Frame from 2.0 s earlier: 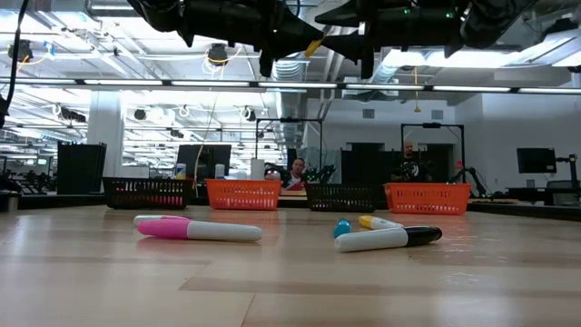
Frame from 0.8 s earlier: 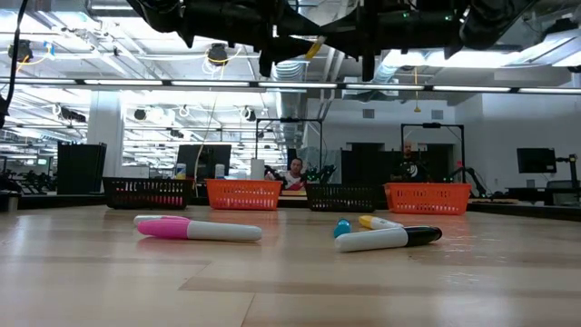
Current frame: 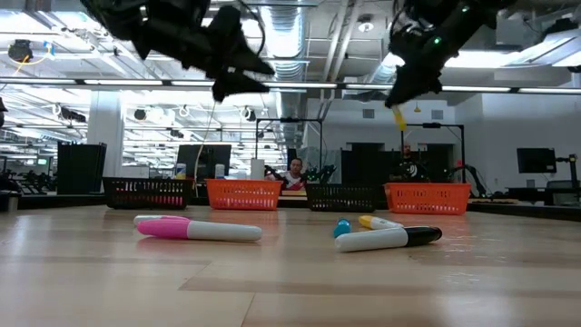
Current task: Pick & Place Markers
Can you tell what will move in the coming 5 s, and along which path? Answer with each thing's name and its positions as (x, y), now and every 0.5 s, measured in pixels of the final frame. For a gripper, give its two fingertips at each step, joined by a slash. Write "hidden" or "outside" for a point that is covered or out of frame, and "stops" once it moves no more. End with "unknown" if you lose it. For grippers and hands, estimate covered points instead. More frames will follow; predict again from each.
yellow-capped marker: (394, 106) (417, 153) hidden hidden hidden hidden hidden hidden hidden hidden hidden
robot's left gripper: (271, 86)/(275, 70) (258, 111)/(262, 95) (259, 108)/(263, 91) stops
robot's right gripper: (386, 107)/(387, 108) (407, 159)/(407, 159) (425, 193)/(424, 192) (417, 196)/(416, 195) (415, 198)/(414, 197) (403, 167)/(404, 165) (395, 54)/(395, 59) outside (389, 42)/(389, 55) (391, 123)/(397, 136) (372, 182)/(395, 197)

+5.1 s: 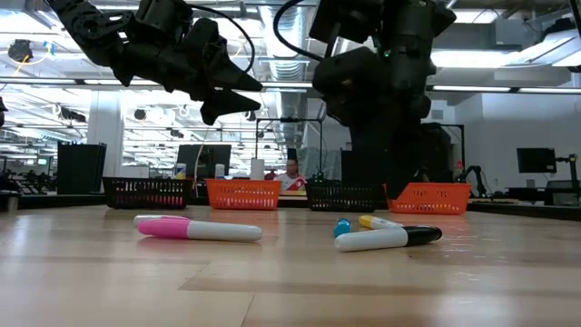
yellow-capped marker: (380, 223) (380, 223) (393, 223) (411, 223) (411, 222) (410, 221) (389, 124) (379, 5) hidden (378, 56) (415, 119)
robot's left gripper: (260, 106)/(261, 89) (260, 106)/(261, 89) (251, 62)/(246, 41) (217, 61)/(209, 38) (214, 71)/(205, 49) (214, 71)/(205, 49) (213, 68)/(202, 45) (213, 68)/(203, 43) (216, 74)/(211, 52) stops
robot's right gripper: (365, 185)/(390, 197) (371, 197)/(397, 205) (379, 227)/(406, 228) (396, 230)/(408, 229) (405, 229)/(407, 228) (401, 224)/(401, 223) (373, 137)/(373, 138) outside outside (369, 70)/(369, 73) (410, 121)/(411, 121)

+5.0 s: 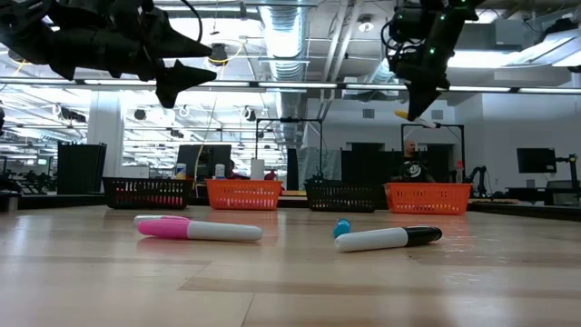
yellow-capped marker: (415, 119) (419, 131) hidden hidden hidden hidden hidden hidden hidden hidden hidden
robot's right gripper: (410, 121)/(411, 121) (415, 135)/(415, 135) (420, 185)/(421, 185) (424, 195)/(424, 194) (423, 194)/(425, 193) (416, 126)/(419, 128) (408, 25)/(406, 35) (396, 23)/(391, 34) (401, 68)/(387, 81) (409, 124)/(388, 135) (416, 196)/(394, 202)

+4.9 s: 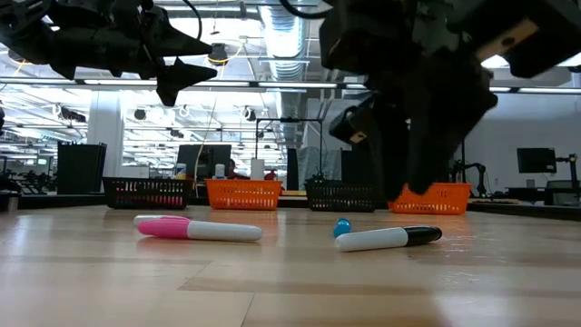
black-capped marker: (389, 238) (389, 238) (387, 238) (384, 238) (394, 239) (408, 239) (404, 237) (405, 236) (399, 139) hidden hidden
robot's right gripper: (416, 189)/(394, 196) (415, 215)/(393, 216) (410, 216)/(388, 216) (423, 236)/(401, 234) (421, 220)/(395, 219) (420, 268)/(393, 263) (408, 266)/(395, 264) (398, 256)/(395, 256) (399, 154)/(398, 155) outside outside

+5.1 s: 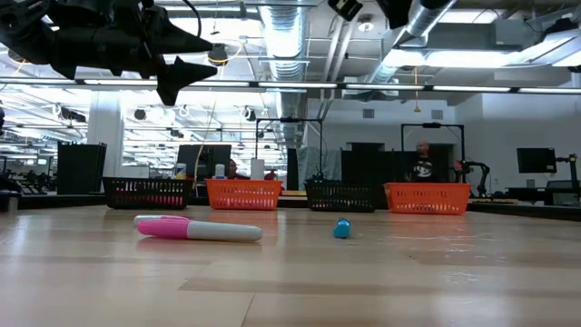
black-capped marker: hidden hidden (404, 136) (419, 178) hidden hidden hidden hidden hidden hidden hidden
robot's left gripper: (217, 70)/(212, 48) (217, 69)/(213, 47) (218, 68)/(213, 46) (218, 68)/(213, 46) (218, 68)/(213, 46) (218, 68)/(213, 46) (218, 67)/(213, 44) (218, 65)/(213, 42) (218, 65)/(213, 41) (218, 63)/(213, 38) (226, 34)/(219, 7)
robot's right gripper: outside (350, 12)/(349, 14) (397, 134)/(398, 134) (410, 181)/(411, 182) (404, 197)/(405, 197) (408, 197)/(410, 197) (406, 195)/(409, 195) (377, 114)/(380, 117) (411, 46)/(414, 52) (445, 53)/(447, 62) (463, 53)/(462, 64)

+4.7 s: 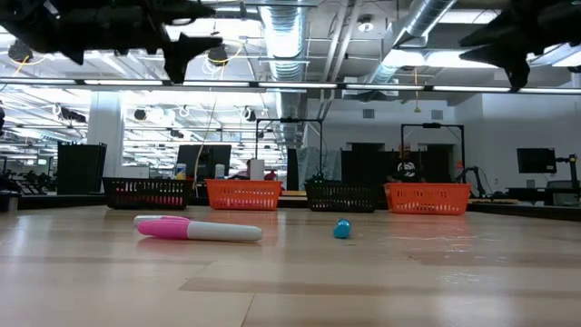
pink-capped marker: (163, 223) (163, 223) (163, 223) (163, 223) (163, 223) (163, 223) (163, 223) (171, 222) (173, 222) stops
robot's left gripper: (222, 43)/(215, 17) (230, 45)/(225, 17) (219, 118)/(215, 96) (191, 133)/(170, 115) (171, 184)/(139, 174) (183, 223)/(151, 222) (182, 237)/(150, 240) (191, 223)/(161, 224) (194, 221)/(167, 223) (191, 235)/(170, 238) (195, 235)/(179, 237)
robot's right gripper: (458, 49)/(458, 59) (458, 61)/(457, 71) (460, 61)/(460, 71) (461, 68)/(461, 77) (461, 68)/(461, 77) (461, 69)/(461, 78) (462, 77)/(463, 86) (462, 76)/(462, 85) (460, 64)/(460, 73) (460, 52)/(459, 62) (465, 27)/(460, 39)

